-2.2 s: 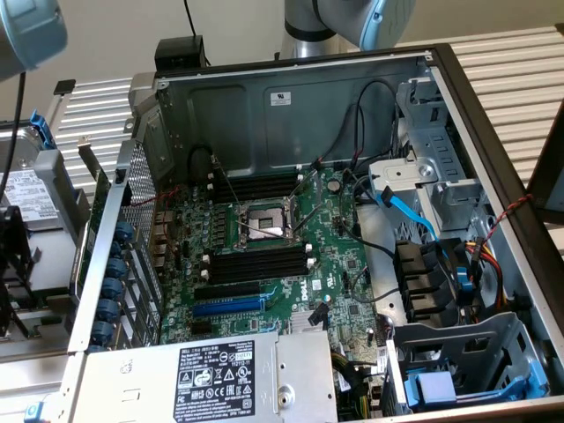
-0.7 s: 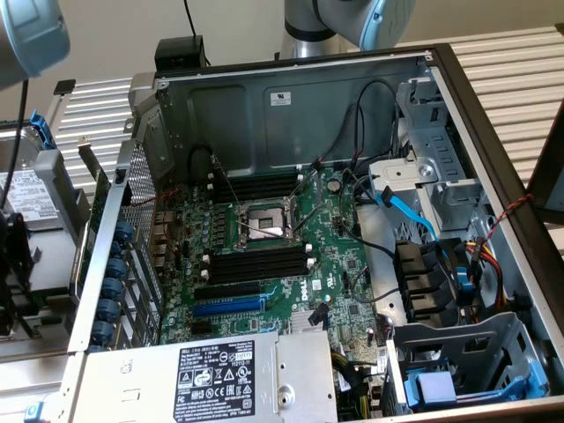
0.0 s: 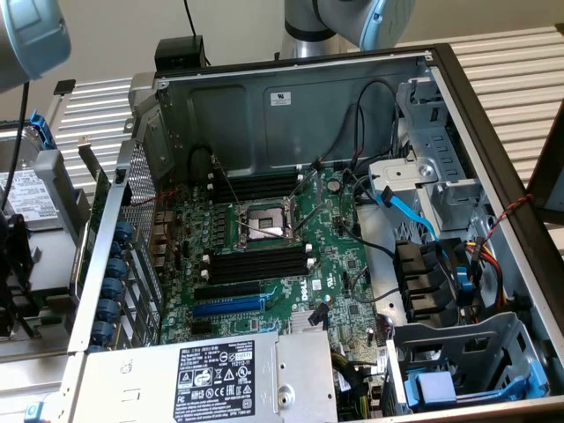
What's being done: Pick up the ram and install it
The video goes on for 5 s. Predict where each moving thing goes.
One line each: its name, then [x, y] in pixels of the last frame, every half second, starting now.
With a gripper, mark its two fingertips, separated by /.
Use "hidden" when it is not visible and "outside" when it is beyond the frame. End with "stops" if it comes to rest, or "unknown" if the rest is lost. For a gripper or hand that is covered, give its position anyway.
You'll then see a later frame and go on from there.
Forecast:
black robot gripper: [30, 338]/[39, 314] [30, 338]/[39, 314] [31, 337]/[39, 315] [33, 335]/[38, 319] [33, 334]/[37, 325] [31, 330]/[34, 324] [28, 324]/[30, 318] [24, 318]/[27, 312] [20, 313]/[23, 307] outside outside

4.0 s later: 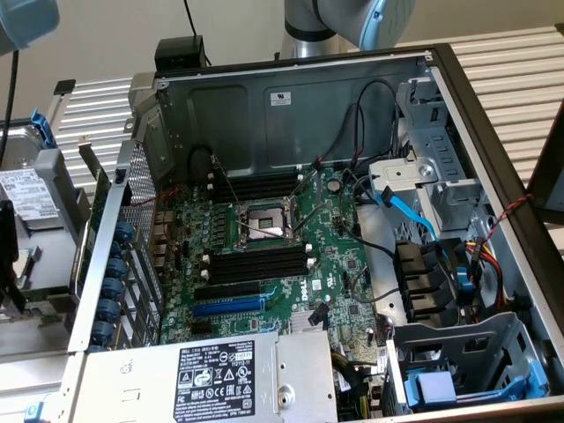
green RAM stick: hidden hidden hidden hidden hidden hidden [2, 216] [3, 212] [5, 206] [7, 197] [15, 181]
black robot gripper: [20, 313]/[23, 307] outside outside outside outside outside outside outside outside [0, 195]/[3, 189] [14, 180]/[17, 174]

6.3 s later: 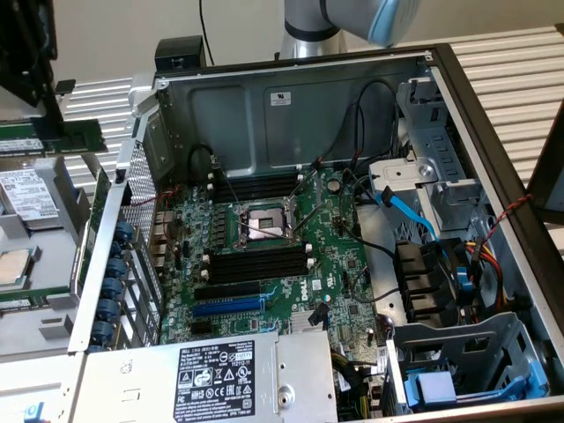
green RAM stick: [35, 139] [56, 136] [78, 132] [99, 129] [120, 126] [143, 122] [167, 120] [191, 117] [211, 117] [221, 119] [224, 122]
black robot gripper: [50, 140]/[54, 134] [73, 137]/[76, 131] [96, 133]/[99, 127] [119, 129]/[122, 124] [142, 126]/[144, 120] [165, 122]/[167, 117] [189, 120]/[190, 115] [212, 117]/[214, 112] [232, 117]/[233, 111] [241, 118]/[242, 113] [244, 121]/[245, 115]

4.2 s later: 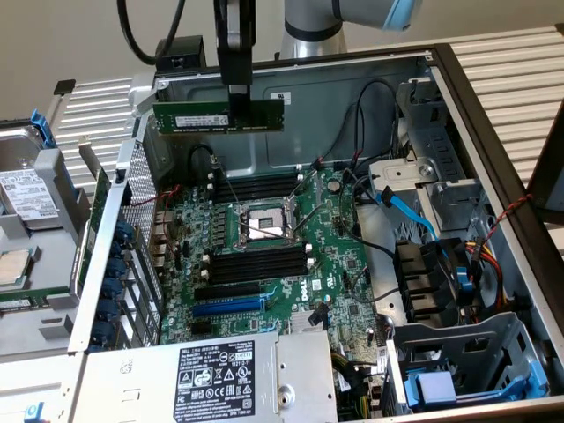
green RAM stick: [219, 117] [222, 120] [225, 121] [227, 121] [229, 121] [230, 121] [230, 121] [230, 117] [231, 118] [234, 123] [237, 129]
black robot gripper: [240, 116]/[241, 111] [242, 119]/[243, 114] [245, 121]/[246, 115] [247, 120]/[248, 115] [249, 120]/[250, 115] [250, 120]/[251, 115] [250, 120]/[251, 115] [250, 117]/[251, 112] [251, 117]/[252, 112] [254, 122]/[254, 117] [256, 127]/[256, 122]

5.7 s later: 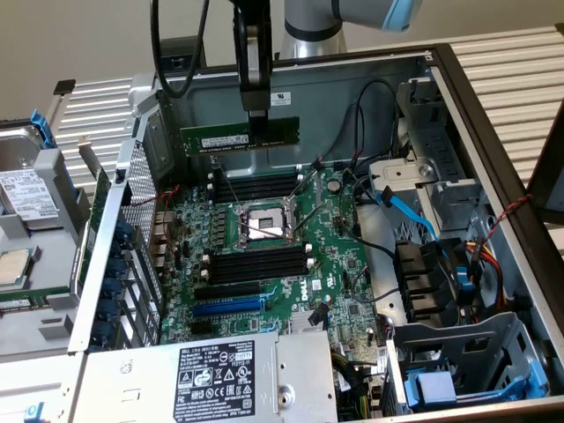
green RAM stick: [241, 137] [243, 145] [244, 153] [245, 162] [246, 172] [247, 181] [248, 189] [249, 198] [251, 205] [252, 212] [253, 218]
black robot gripper: [259, 134]/[259, 129] [261, 143]/[261, 137] [262, 152]/[262, 146] [262, 160]/[262, 155] [263, 170]/[263, 165] [264, 179]/[264, 174] [265, 188]/[265, 182] [266, 196]/[266, 191] [266, 203]/[266, 198] [268, 211]/[268, 206] [269, 217]/[269, 212]

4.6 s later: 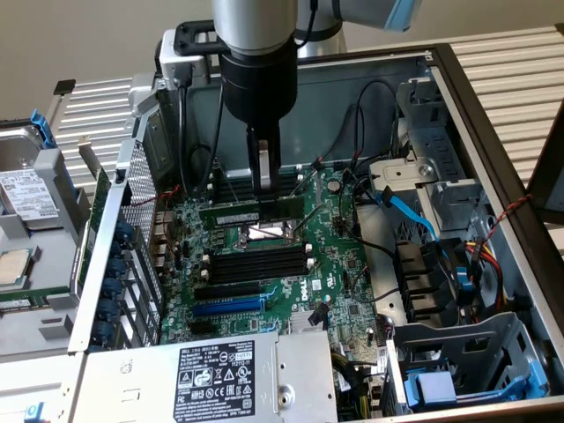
green RAM stick: [252, 213] [253, 219] [254, 225] [254, 230] [255, 236] [255, 241] [255, 242] [255, 244] [256, 246] stops
black robot gripper: [268, 212]/[268, 207] [269, 218]/[269, 213] [270, 224]/[270, 219] [270, 229]/[270, 224] [270, 235]/[270, 229] [271, 240]/[271, 234] [271, 242]/[271, 236] [271, 243]/[271, 238] [271, 245]/[271, 240] stops

